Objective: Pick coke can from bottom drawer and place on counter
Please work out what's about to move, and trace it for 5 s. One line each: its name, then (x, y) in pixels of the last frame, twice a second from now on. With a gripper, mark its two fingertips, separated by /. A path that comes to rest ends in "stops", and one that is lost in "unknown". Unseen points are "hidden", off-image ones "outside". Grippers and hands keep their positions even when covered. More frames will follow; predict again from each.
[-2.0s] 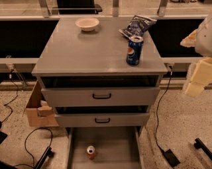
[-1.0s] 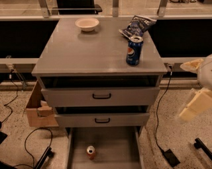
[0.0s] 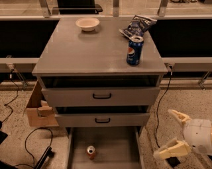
robot gripper: (169, 111)/(154, 155) (167, 111)/(153, 155) (158, 115)/(144, 158) (142, 120)/(129, 160) (127, 122)/(114, 159) (119, 124)/(108, 160) (112, 125)/(101, 158) (106, 129)/(96, 161) (102, 132)/(94, 163) (100, 133)/(92, 161) (96, 135)/(89, 163)

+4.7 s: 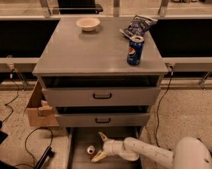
red coke can: (91, 152) (91, 152) (90, 153) (89, 153) (90, 150) (96, 148) (101, 145) (99, 126) (97, 98) (94, 67) (87, 48)
robot gripper: (99, 133)/(92, 161) (95, 136)/(88, 163) (90, 141)/(85, 161) (86, 145)/(83, 157) (86, 143)/(84, 153) (91, 138)/(89, 150) (96, 134)/(94, 147) (93, 114)/(91, 126) (91, 86)/(85, 97) (86, 54)/(80, 63) (78, 34)/(72, 42)

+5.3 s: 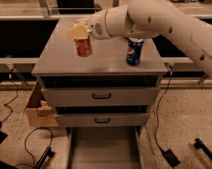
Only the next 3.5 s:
red coke can: (82, 39) (79, 39) (77, 43) (73, 45) (71, 45) stops
robot gripper: (73, 24)/(67, 32) (71, 26)/(65, 32) (69, 31)/(63, 35) (66, 33)/(60, 38) (66, 33)/(57, 40) (67, 33)/(53, 43) (69, 32)/(50, 45) (73, 17)/(54, 28)

